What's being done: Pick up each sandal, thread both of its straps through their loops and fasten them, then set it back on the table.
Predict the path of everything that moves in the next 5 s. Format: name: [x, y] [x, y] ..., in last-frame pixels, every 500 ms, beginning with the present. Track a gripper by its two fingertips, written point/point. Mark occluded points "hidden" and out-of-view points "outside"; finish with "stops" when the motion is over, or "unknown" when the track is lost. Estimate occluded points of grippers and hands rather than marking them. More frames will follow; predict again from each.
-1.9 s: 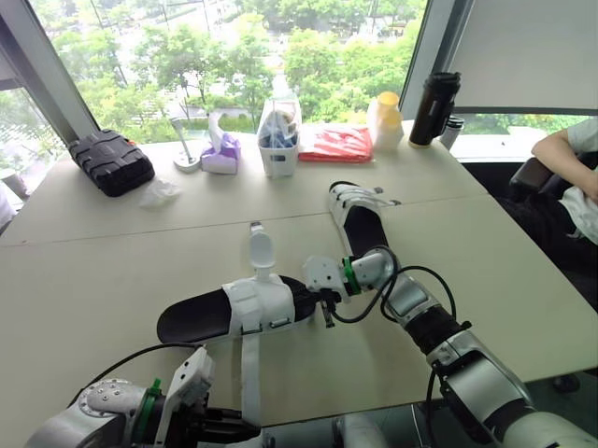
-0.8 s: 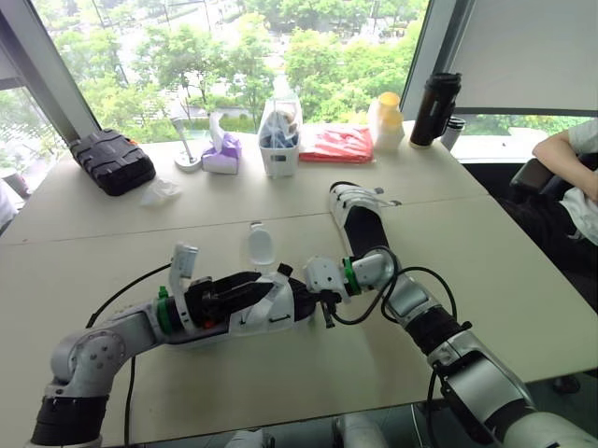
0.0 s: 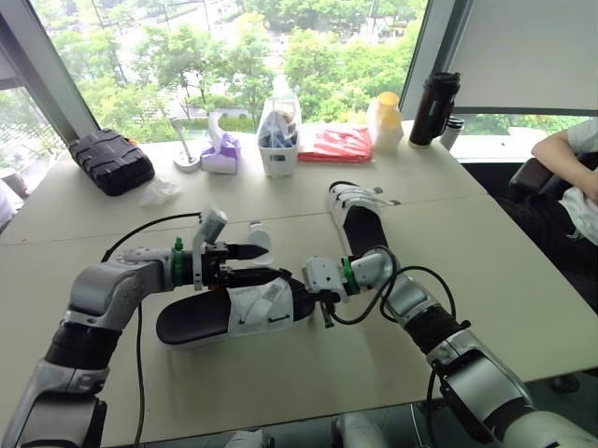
left gripper: [268, 251]/[282, 273] [276, 262]/[289, 285] [282, 262]/[292, 288] [285, 268]/[292, 291] [282, 276]/[286, 288] [271, 267]/[272, 271] [252, 250]/[254, 253] [239, 247]/[241, 251] [237, 255]/[240, 258] [236, 265]/[242, 270] [215, 272]/[238, 278]

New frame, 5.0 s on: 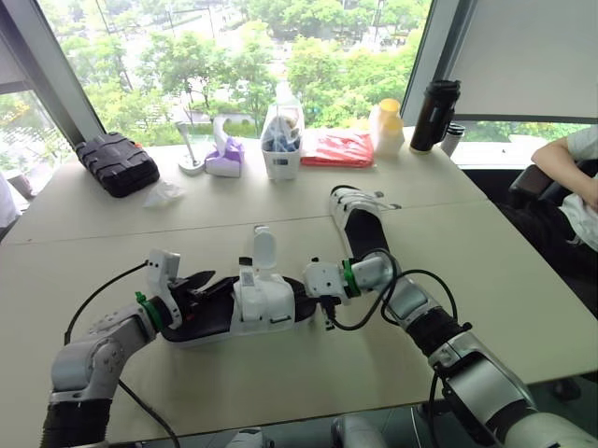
left gripper: [215, 272]/[238, 278] [214, 248]/[236, 253] [215, 249]/[238, 258] [216, 251]/[239, 262] [229, 233]/[245, 238] [262, 234]/[267, 237] [272, 220]/[276, 223] [269, 211]/[272, 213] [265, 218]/[268, 222] [266, 279]/[266, 295] [266, 340]/[263, 369]

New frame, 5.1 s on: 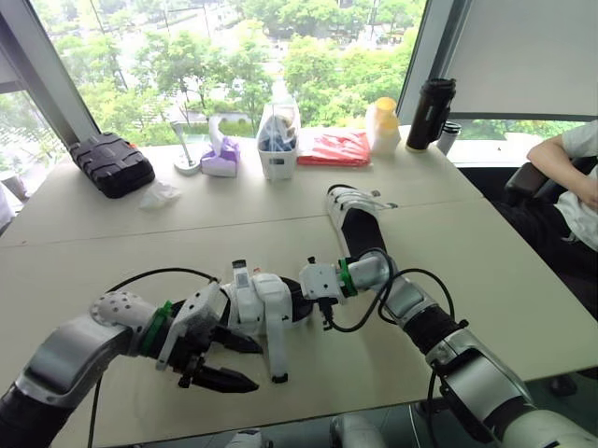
left gripper: [263, 351]/[259, 387] [256, 371]/[260, 399] [283, 349]/[294, 371] [288, 340]/[293, 350] [281, 310]/[283, 314] [285, 283]/[286, 287] [288, 284]/[290, 287] [291, 289]/[293, 293] [289, 290]/[291, 293] [289, 292]/[291, 296] [291, 294]/[293, 300]

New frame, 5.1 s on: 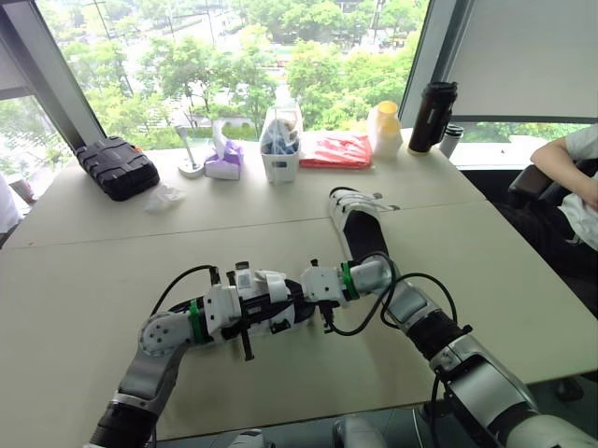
left gripper: [292, 295]/[293, 301] [296, 314]/[298, 319] [292, 319]/[299, 332] [278, 305]/[293, 336] [266, 317]/[285, 355] [270, 326]/[291, 360] [281, 326]/[302, 354] [282, 325]/[289, 333] [281, 360]/[283, 364] [278, 399]/[279, 403] [275, 399]/[277, 403]

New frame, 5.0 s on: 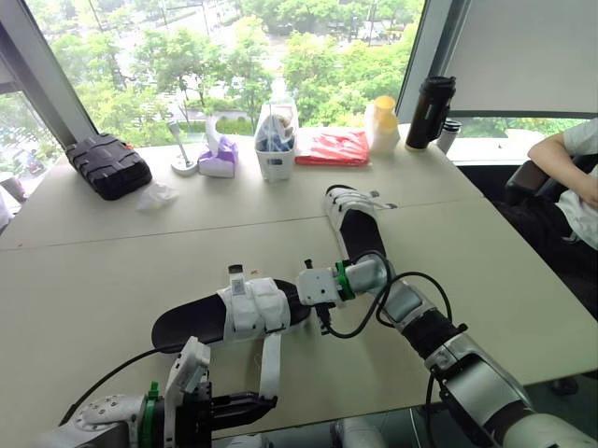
left gripper: [275, 399]/[277, 403] [271, 300]/[273, 303] [277, 272]/[278, 275] [263, 262]/[273, 269] [249, 252]/[268, 262] [264, 255]/[272, 262] [272, 252]/[275, 256] [272, 240]/[275, 244] [265, 251]/[268, 256] [244, 253]/[248, 259] [219, 254]/[225, 259]

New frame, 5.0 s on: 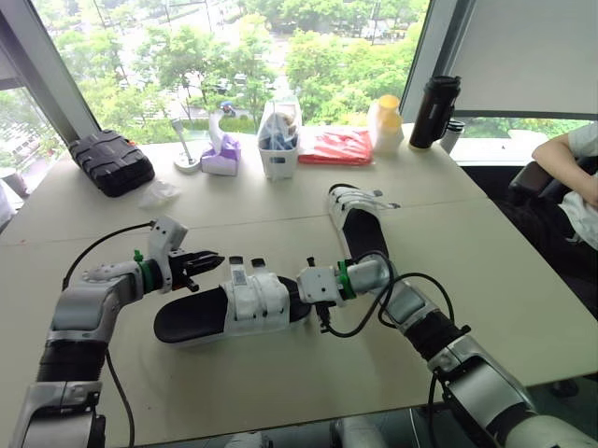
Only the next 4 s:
white strapped sandal with black sole: [234, 308] [238, 305] [242, 302] [245, 301] [249, 298] [231, 251] [218, 225] [215, 229] [211, 233]
left gripper: [219, 254]/[225, 259] [233, 270]/[237, 277] [247, 286]/[249, 296] [269, 277]/[268, 285] [284, 271]/[282, 277] [244, 215]/[244, 222] [216, 194]/[221, 199] [204, 224]/[221, 225] [193, 254]/[221, 251]
right gripper: [288, 301]/[289, 306] [308, 273]/[311, 301] [329, 245]/[334, 295] [328, 242]/[331, 291] [326, 241]/[328, 290] [320, 245]/[323, 295] stops

